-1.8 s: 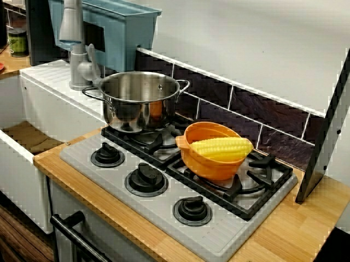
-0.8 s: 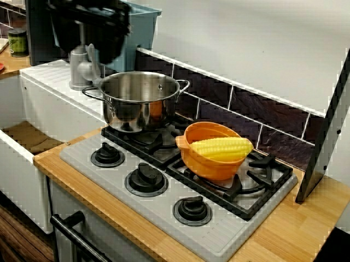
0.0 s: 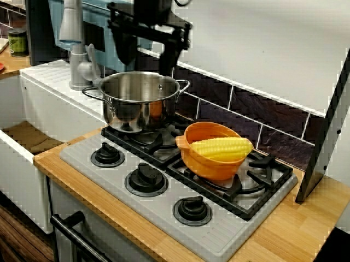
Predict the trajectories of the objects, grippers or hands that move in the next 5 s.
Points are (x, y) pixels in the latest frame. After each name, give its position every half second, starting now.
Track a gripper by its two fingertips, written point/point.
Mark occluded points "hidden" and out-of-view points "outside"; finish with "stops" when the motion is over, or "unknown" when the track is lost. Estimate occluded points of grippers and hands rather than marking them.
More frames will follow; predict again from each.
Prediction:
orange bowl: (213, 151) (213, 151) (213, 151) (213, 151) (213, 151) (213, 152) (212, 154) (211, 156) (207, 152) (201, 143) (195, 125)
yellow toy corn cob: (221, 149) (221, 149) (221, 149) (221, 149) (221, 149) (221, 149) (220, 150) (219, 151) (215, 146) (209, 136) (204, 117)
black robot gripper: (126, 63)/(165, 75) (145, 95)/(183, 105) (153, 101)/(191, 110) (159, 101)/(197, 109) (167, 112)/(205, 120) (172, 125)/(210, 133) (164, 136)/(201, 145) (158, 144)/(195, 152) (164, 144)/(186, 148) (165, 136)/(178, 138) (158, 119)/(171, 120)

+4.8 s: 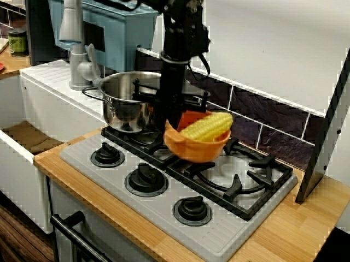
orange bowl: (197, 136) (192, 108) (185, 80) (172, 66) (152, 43) (142, 40) (131, 37) (128, 36) (129, 39) (148, 46) (165, 56)
yellow toy corn cob: (206, 129) (201, 99) (195, 68) (183, 53) (160, 28) (149, 27) (137, 25) (133, 25) (135, 27) (155, 35) (171, 45)
black robot gripper: (162, 128)/(174, 130) (153, 104)/(166, 105) (144, 76)/(158, 77) (132, 63)/(146, 63) (112, 45)/(126, 44) (104, 44)/(116, 43) (95, 43)/(107, 42) (93, 43)/(104, 42) (94, 45)/(107, 44) (113, 47)/(126, 46) (128, 55)/(141, 55)

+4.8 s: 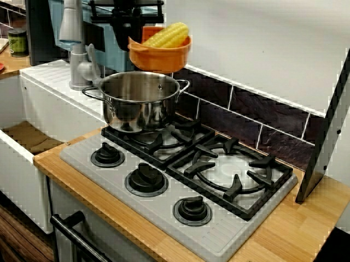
orange bowl: (160, 50) (172, 64) (185, 78) (197, 92) (210, 106) (217, 130) (219, 137) (219, 144) (218, 150) (215, 152) (213, 153)
yellow toy corn cob: (166, 39) (179, 53) (191, 68) (204, 83) (216, 97) (223, 121) (225, 129) (225, 136) (224, 142) (223, 145) (222, 147)
black robot gripper: (124, 50)/(137, 50) (135, 63)/(148, 63) (147, 75)/(160, 76) (159, 87)/(172, 89) (171, 100)/(184, 102) (180, 122)/(193, 124) (182, 129)/(195, 131) (182, 135)/(195, 138) (182, 141)/(194, 144) (168, 141)/(194, 148) (155, 134)/(191, 143)

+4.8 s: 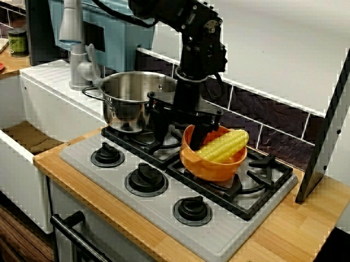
black robot gripper: (159, 140)/(195, 150) (148, 124)/(184, 132) (137, 108)/(174, 114) (126, 91)/(163, 98) (113, 76)/(147, 85) (101, 65)/(131, 76) (90, 60)/(117, 71) (101, 64)/(126, 74) (124, 70)/(147, 81) (127, 78)/(150, 89) (128, 88)/(151, 100)

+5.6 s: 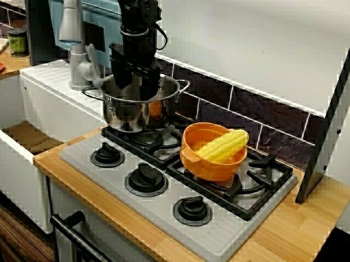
black robot gripper: (122, 88)/(145, 100) (122, 89)/(146, 101) (122, 91)/(146, 102) (119, 88)/(144, 99) (118, 77)/(144, 87) (126, 73)/(153, 82) (138, 76)/(166, 86) (150, 81)/(179, 93) (160, 87)/(190, 99) (176, 101)/(207, 117) (194, 117)/(223, 135)

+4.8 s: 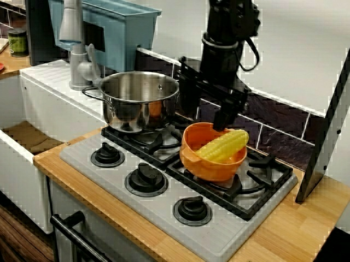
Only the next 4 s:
black robot gripper: (188, 113)/(219, 130) (198, 119)/(226, 138) (188, 116)/(217, 134) (177, 116)/(206, 132) (167, 115)/(196, 130) (165, 115)/(194, 129) (165, 115)/(194, 129) (164, 118)/(193, 132) (162, 123)/(191, 136)

